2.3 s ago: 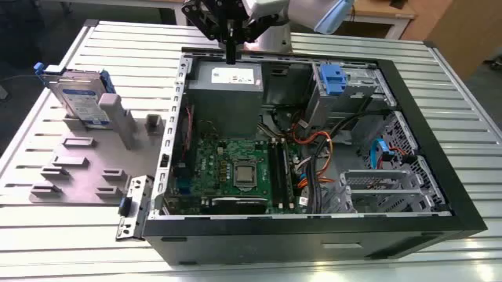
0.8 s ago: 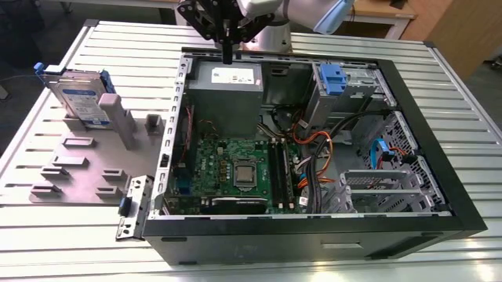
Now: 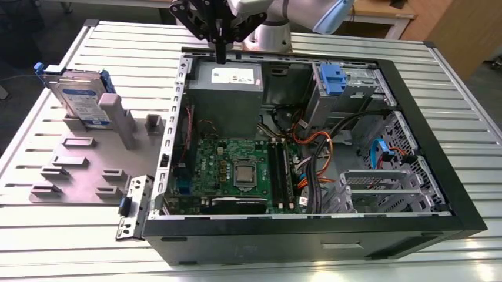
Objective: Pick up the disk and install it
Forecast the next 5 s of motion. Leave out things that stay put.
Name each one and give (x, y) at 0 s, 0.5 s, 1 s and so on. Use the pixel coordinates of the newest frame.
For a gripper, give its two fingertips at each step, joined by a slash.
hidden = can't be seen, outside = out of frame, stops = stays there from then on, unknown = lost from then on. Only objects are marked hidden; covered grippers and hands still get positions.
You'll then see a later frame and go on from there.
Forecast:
gripper: (223, 64)/(223, 64) (223, 64)/(223, 64) (223, 64)/(222, 64) (219, 64)/(218, 64) (213, 64)/(212, 64) (205, 64)/(205, 64) (198, 65)/(198, 65) (191, 65)/(190, 65) (182, 66)/(181, 66) (171, 67)/(170, 66) (159, 67)/(158, 67)

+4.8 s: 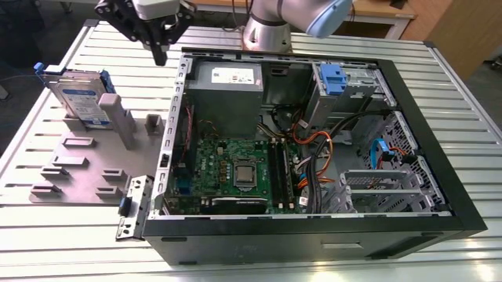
gripper: (163, 67)/(163, 67) (152, 68)/(152, 68) (142, 68)/(142, 68) (133, 69)/(133, 69) (124, 69)/(123, 69) (116, 68)/(115, 68) (109, 68)/(109, 68) (102, 68)/(101, 68) (93, 69)/(93, 69) (84, 71)/(84, 71) (79, 72)/(78, 72)

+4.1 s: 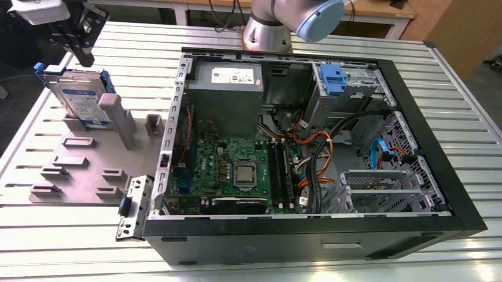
gripper: (91, 69)/(91, 69) (83, 71)/(82, 71) (79, 72)/(78, 72) (79, 72)/(78, 72) (76, 73)/(75, 73) (74, 73)/(73, 73) (74, 73)/(74, 73) (75, 72)/(75, 72) (74, 74)/(74, 74) stops

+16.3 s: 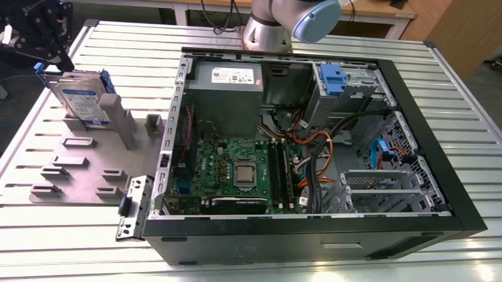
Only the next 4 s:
gripper: (70, 75)/(70, 75) (70, 75)/(70, 75) (72, 72)/(68, 77) (75, 69)/(64, 80) (77, 66)/(62, 82) (77, 67)/(63, 83) (77, 69)/(65, 85) (78, 71)/(67, 88) (78, 72)/(69, 89)

